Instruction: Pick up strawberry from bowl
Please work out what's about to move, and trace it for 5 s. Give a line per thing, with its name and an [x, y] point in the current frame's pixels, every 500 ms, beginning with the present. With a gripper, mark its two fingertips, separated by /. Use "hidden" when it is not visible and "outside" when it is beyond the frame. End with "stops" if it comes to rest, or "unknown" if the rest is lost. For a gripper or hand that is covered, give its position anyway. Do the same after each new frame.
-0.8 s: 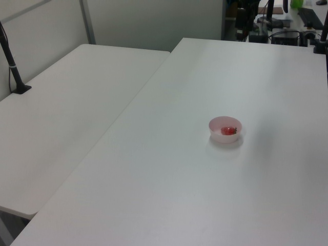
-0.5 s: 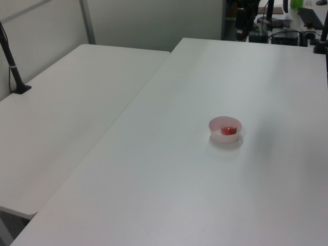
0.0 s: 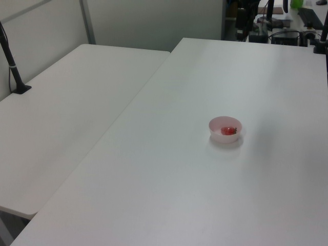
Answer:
red strawberry: [229, 131] [229, 131] [229, 131] [229, 131] [229, 131] [229, 131] [229, 133] [228, 133] [228, 133] [230, 132] [229, 122]
gripper: [249, 32]/[240, 40] [246, 39]/[243, 48] [231, 84]/[225, 96] [225, 106]/[219, 116] [223, 117]/[216, 126] [227, 128]/[220, 138] [228, 129]/[220, 139] [230, 125]/[220, 139] [232, 129]/[223, 142] [229, 135]/[226, 139] [226, 123]/[223, 128]

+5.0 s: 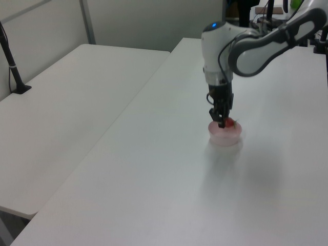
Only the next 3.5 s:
red strawberry: [229, 122] [238, 99] [243, 89] [243, 99] [242, 106] stops
gripper: [226, 124]/[223, 128] [236, 98]/[233, 102] [243, 85]/[241, 89] [238, 99]/[237, 104] [239, 88]/[232, 100] [243, 52]/[231, 62] [252, 35]/[240, 43] [243, 33]/[233, 41]

